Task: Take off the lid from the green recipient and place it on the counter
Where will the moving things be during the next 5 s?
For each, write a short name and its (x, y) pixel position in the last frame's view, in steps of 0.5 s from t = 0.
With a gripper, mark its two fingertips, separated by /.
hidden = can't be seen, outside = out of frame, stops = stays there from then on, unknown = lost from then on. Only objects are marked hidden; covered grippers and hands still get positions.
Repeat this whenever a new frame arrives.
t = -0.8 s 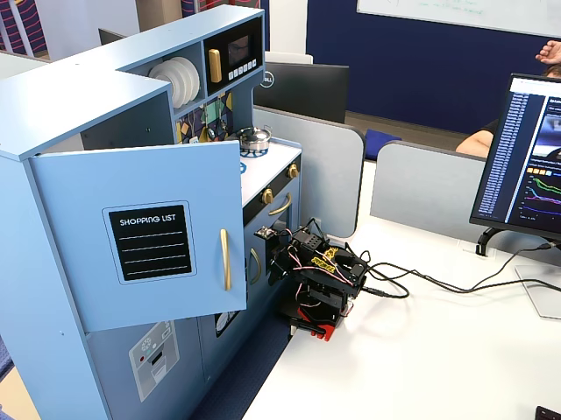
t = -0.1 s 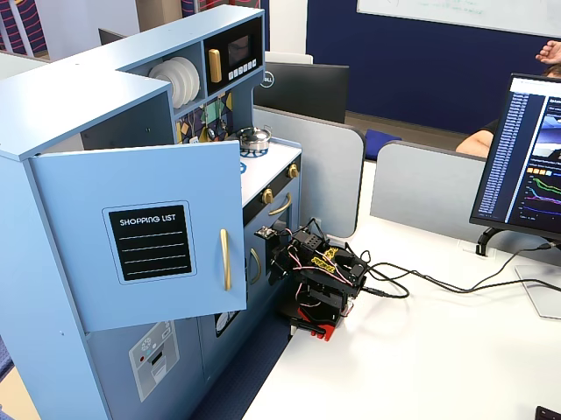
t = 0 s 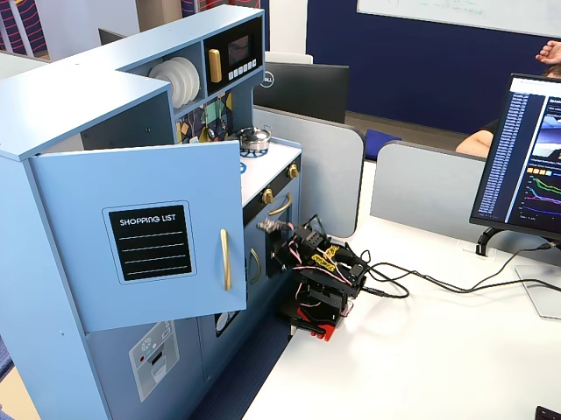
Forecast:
green lid: hidden hidden hidden hidden hidden hidden (245, 152) (245, 165) (245, 173) stops
black robot gripper: (267, 277)/(270, 275) (231, 191)/(233, 186) (220, 181)/(228, 171) (218, 178)/(224, 171) (215, 175)/(220, 170) (213, 172)/(216, 169) (238, 163)/(243, 159) (248, 170)/(253, 167) (242, 180)/(253, 175) (245, 200)/(255, 195) (250, 256)/(254, 252)

